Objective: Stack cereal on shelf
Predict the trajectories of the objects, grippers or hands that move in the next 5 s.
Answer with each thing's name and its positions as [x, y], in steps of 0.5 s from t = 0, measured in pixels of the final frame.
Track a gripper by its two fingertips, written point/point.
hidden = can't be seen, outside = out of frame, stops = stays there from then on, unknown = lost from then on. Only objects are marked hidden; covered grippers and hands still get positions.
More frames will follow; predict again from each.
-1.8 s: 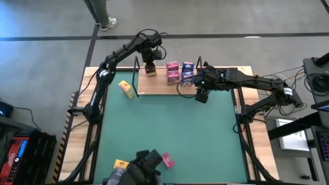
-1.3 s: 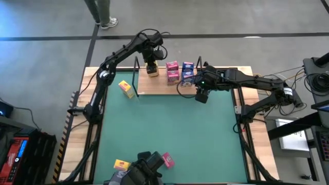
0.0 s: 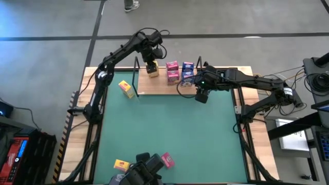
robot's left gripper: [152, 65]/[153, 69] [152, 65]/[153, 70] [152, 63]/[154, 69] [152, 65]/[154, 71] [145, 83]/[146, 89] [130, 120]/[133, 127] [142, 133]/[143, 141] [154, 136]/[152, 144] [158, 145]/[154, 152] [167, 151]/[159, 160] [171, 155]/[163, 163]

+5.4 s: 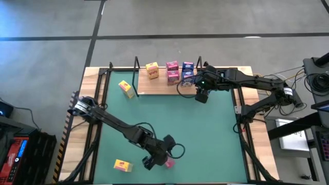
pink cereal box: [169, 161] [168, 161] [172, 148] [176, 112] [175, 89] [174, 87] [173, 86] stops
robot's left gripper: [172, 156]/[163, 164] [171, 156]/[164, 162] [172, 149]/[167, 154] [178, 109]/[175, 114] [175, 85]/[175, 90] [174, 83]/[174, 88] [171, 81]/[172, 86] [171, 81]/[171, 87] [171, 79]/[172, 85] [164, 80]/[164, 86] [139, 83]/[139, 90]

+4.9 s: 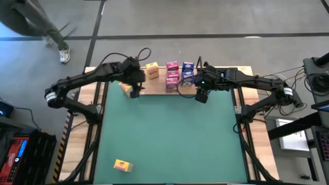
robot's left gripper: [144, 81]/[145, 88] [127, 87]/[127, 94] [127, 82]/[126, 90] [127, 81]/[126, 89] [127, 79]/[127, 87] [129, 79]/[129, 89] [128, 82]/[129, 92] [129, 81]/[128, 91] [129, 80]/[126, 90] [129, 86]/[128, 94] [128, 92]/[129, 96]

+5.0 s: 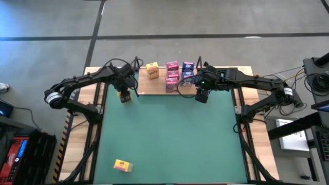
yellow cereal box: [153, 70] [154, 70] [157, 70] stops
pink cereal box: [172, 85] [173, 85] [177, 85] stops
yellow cereal box: [124, 95] [134, 103] [141, 108] [144, 108] [147, 104] [151, 95] [155, 86] [157, 81] [158, 79] stops
wooden shelf with black frame: [168, 80] [170, 80] [172, 80] stops
pink cereal box: [172, 69] [174, 69] [177, 69] stops
pink cereal box: [173, 78] [175, 77] [178, 77] stops
blue cereal box: [188, 69] [189, 69] [193, 69] stops
blue cereal box: [187, 79] [189, 79] [192, 79] stops
robot's left gripper: [128, 92]/[129, 96] [135, 102]/[137, 106] [145, 101]/[147, 105] [144, 103]/[146, 106] [150, 100]/[151, 104] [154, 88]/[155, 93] [158, 81]/[159, 86] [158, 76]/[159, 81] [158, 73]/[160, 79] [156, 72]/[157, 78] [150, 74]/[152, 80]

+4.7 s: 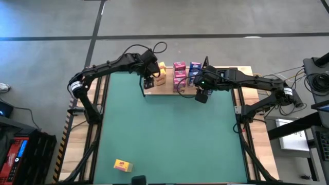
robot's left gripper: [152, 74]/[153, 80] [149, 76]/[150, 82] [145, 92]/[148, 98] [140, 93]/[146, 96] [140, 94]/[146, 96] [141, 91]/[147, 93] [142, 92]/[146, 93] stops

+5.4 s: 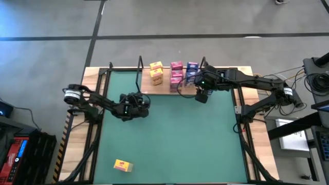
robot's left gripper: [140, 91]/[141, 92] [137, 92]/[138, 92] [139, 93]/[140, 93] [138, 94]/[139, 94] [138, 94]/[140, 95] [138, 96]/[143, 98] [143, 108]/[146, 111] [149, 128]/[150, 133] [138, 145]/[138, 151] [127, 157]/[127, 166] [125, 158]/[123, 169]

